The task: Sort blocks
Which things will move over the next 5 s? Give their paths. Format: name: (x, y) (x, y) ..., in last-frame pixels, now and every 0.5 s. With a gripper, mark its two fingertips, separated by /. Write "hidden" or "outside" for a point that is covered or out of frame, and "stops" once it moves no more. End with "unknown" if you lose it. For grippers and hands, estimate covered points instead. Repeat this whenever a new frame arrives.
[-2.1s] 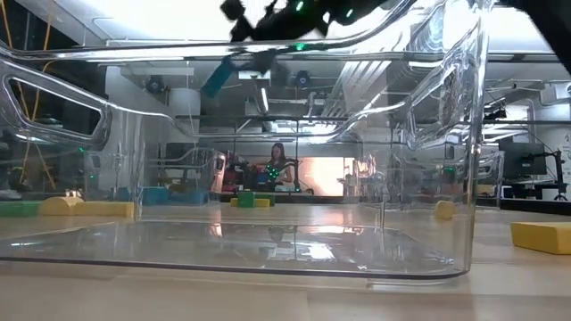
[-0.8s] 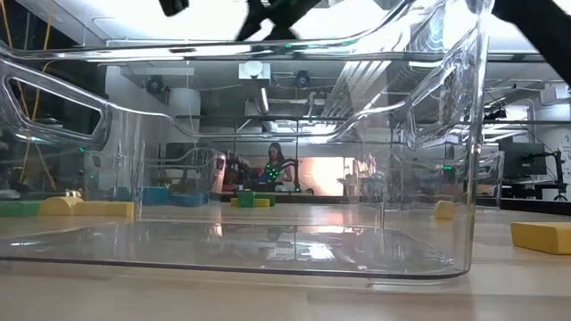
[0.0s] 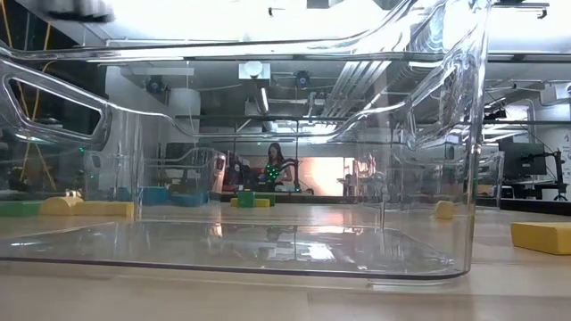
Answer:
clear plastic bin: (234, 153) (234, 153) (234, 153) (234, 153) (229, 153) (193, 155) (193, 155) (193, 155) (217, 157) (237, 159) (238, 159)

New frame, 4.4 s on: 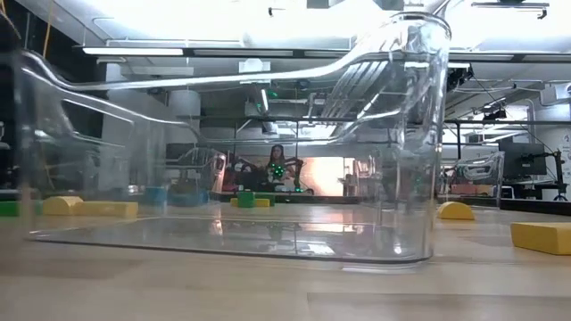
clear plastic bin: (237, 159) (238, 159) (239, 159) (383, 170) (428, 174) stops
green triangular block: hidden hidden hidden hidden hidden hidden hidden hidden (159, 44) (198, 45) (227, 46)
robot's left gripper: outside outside outside outside outside outside outside outside (97, 78)/(108, 66) (259, 50)/(262, 41) outside
robot's right gripper: outside outside outside outside outside outside outside outside outside (420, 46)/(433, 54) (413, 158)/(414, 158)

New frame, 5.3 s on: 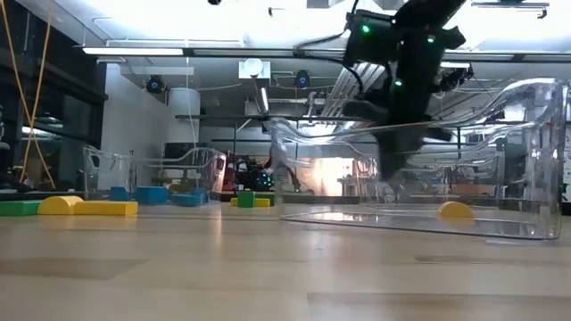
clear plastic bin: (421, 172) (394, 169) (376, 165) stops
green rectangular block: (18, 209) (18, 209) (18, 209) (18, 209) (18, 209) (18, 209) (18, 209) (18, 209) (43, 188) (84, 153) (131, 157)
yellow half-round block: (61, 206) (61, 206) (61, 206) (61, 206) (61, 206) (61, 206) (61, 206) (61, 206) (75, 206) (98, 207) (107, 207)
yellow rectangular block: (105, 209) (105, 209) (105, 209) (105, 209) (105, 209) (105, 209) (105, 209) (105, 209) (123, 209) (152, 209) (163, 209)
robot's left gripper: outside outside outside outside (297, 82)/(291, 45) (119, 125)/(118, 110) (35, 182)/(70, 177) (26, 196)/(54, 197) (9, 212)/(40, 215) (56, 193)/(66, 193) (224, 42)/(227, 32)
robot's right gripper: (382, 179)/(382, 179) (300, 164)/(300, 164) (270, 137)/(270, 137) (400, 47)/(400, 47) (425, 23)/(425, 23) (409, 42)/(409, 42) (402, 50)/(402, 50) (401, 50)/(401, 50) (401, 50)/(401, 50) (401, 50)/(401, 50) (399, 44)/(399, 44)

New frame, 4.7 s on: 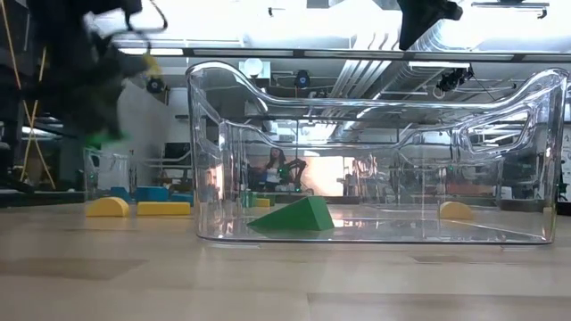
green rectangular block: (101, 139) (151, 169) (200, 199) (231, 218) stops
green rectangular block: (263, 200) (263, 200) (263, 200) (263, 200) (263, 200) (263, 200) (263, 191) (275, 150) (297, 90) (335, 183) (346, 214)
robot's left gripper: (104, 143)/(112, 141) (264, 36)/(266, 24) (304, 50)/(302, 7) (256, 137)/(267, 127) (263, 169)/(271, 169) (249, 198)/(255, 199) (245, 196)/(245, 196) (270, 152)/(270, 152) (286, 90)/(286, 89) (323, 95)/(321, 81) (280, 60)/(278, 37)
robot's right gripper: (401, 50)/(401, 50) (400, 41)/(400, 41) (401, 41)/(401, 41) (397, 40)/(397, 40) (382, 32)/(382, 32) (381, 31)/(381, 31) (381, 31)/(381, 31) (382, 32)/(382, 32) (399, 40)/(399, 40) (409, 31)/(410, 33) outside/(568, 13)

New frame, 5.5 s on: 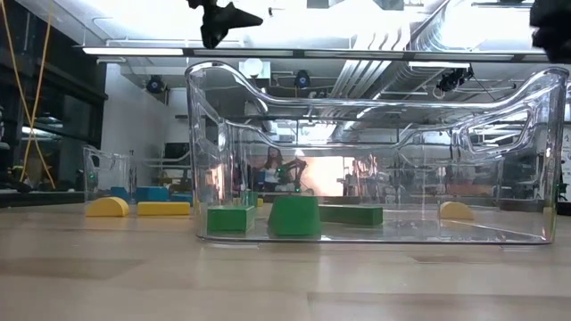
green cylinder block: hidden hidden hidden hidden (484, 49) (424, 114) (455, 211) (484, 214) (474, 212) (477, 213) (485, 214)
robot's left gripper: (262, 21)/outside (262, 21)/outside (262, 22)/outside outside outside outside outside outside outside outside outside
robot's right gripper: outside outside outside outside outside/(457, 5) outside/(427, 33) outside outside outside outside outside

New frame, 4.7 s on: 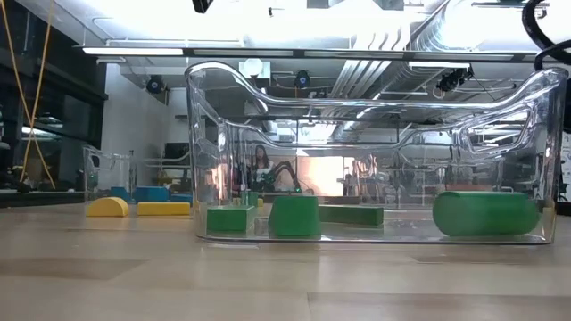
green cylinder block: (486, 214) (485, 214) (483, 214) (481, 214) (479, 213) stops
robot's left gripper: outside outside outside outside outside outside outside outside outside (232, 113)/(243, 105) (248, 172)/(257, 171)
robot's right gripper: outside outside outside outside outside outside outside (483, 65)/(498, 77) (376, 43)/(410, 90) outside/(388, 5) outside/(392, 18)

